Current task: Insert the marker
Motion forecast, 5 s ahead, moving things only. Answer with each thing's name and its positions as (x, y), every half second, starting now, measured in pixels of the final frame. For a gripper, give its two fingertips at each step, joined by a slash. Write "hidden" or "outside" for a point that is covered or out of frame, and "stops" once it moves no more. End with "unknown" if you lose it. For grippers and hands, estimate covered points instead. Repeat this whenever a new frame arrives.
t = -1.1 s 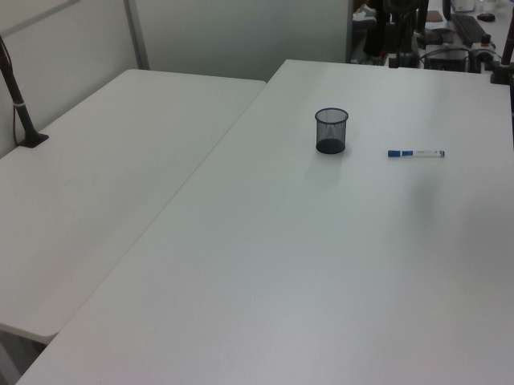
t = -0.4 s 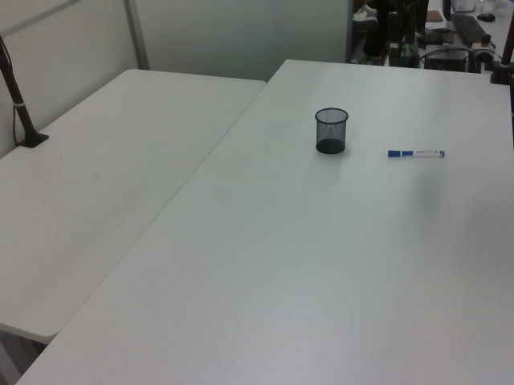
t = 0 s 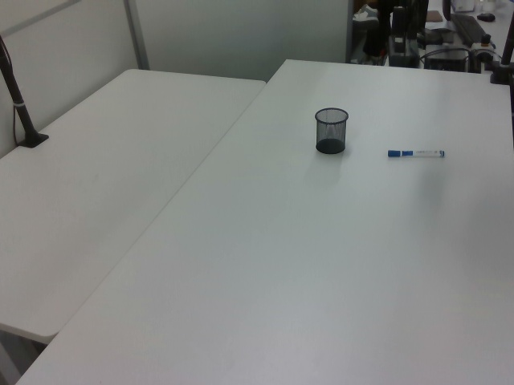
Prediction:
blue and white marker: (416, 153) (416, 153) (416, 153) (416, 153) (416, 153) (416, 153) (416, 153) (416, 149) (416, 141) (384, 81) (338, 59)
gripper: (411, 40)/(399, 53) (413, 38)/(402, 50) (410, 43)/(399, 56) (416, 48)/(408, 60) (415, 88)/(411, 102) (410, 126)/(408, 142) (398, 148)/(397, 160) (394, 153)/(394, 157) (395, 145)/(394, 149) (366, 78)/(365, 81) (328, 42)/(324, 44)

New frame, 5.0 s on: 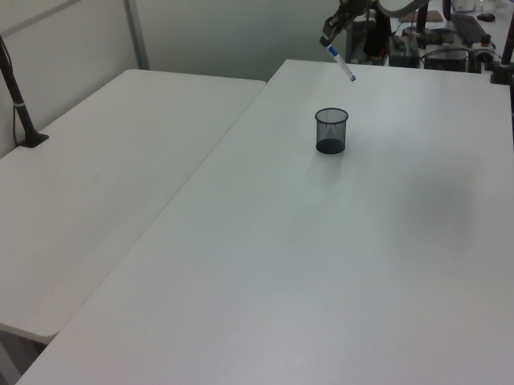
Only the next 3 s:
blue and white marker: (338, 59) (331, 88) (324, 107) (325, 118) (328, 127) stops
gripper: (328, 42)/(324, 44) (319, 70)/(315, 72) (312, 88)/(308, 91) (314, 89)/(306, 93) (333, 91)/(314, 102) (376, 75)/(360, 88) (395, 58)/(381, 71)

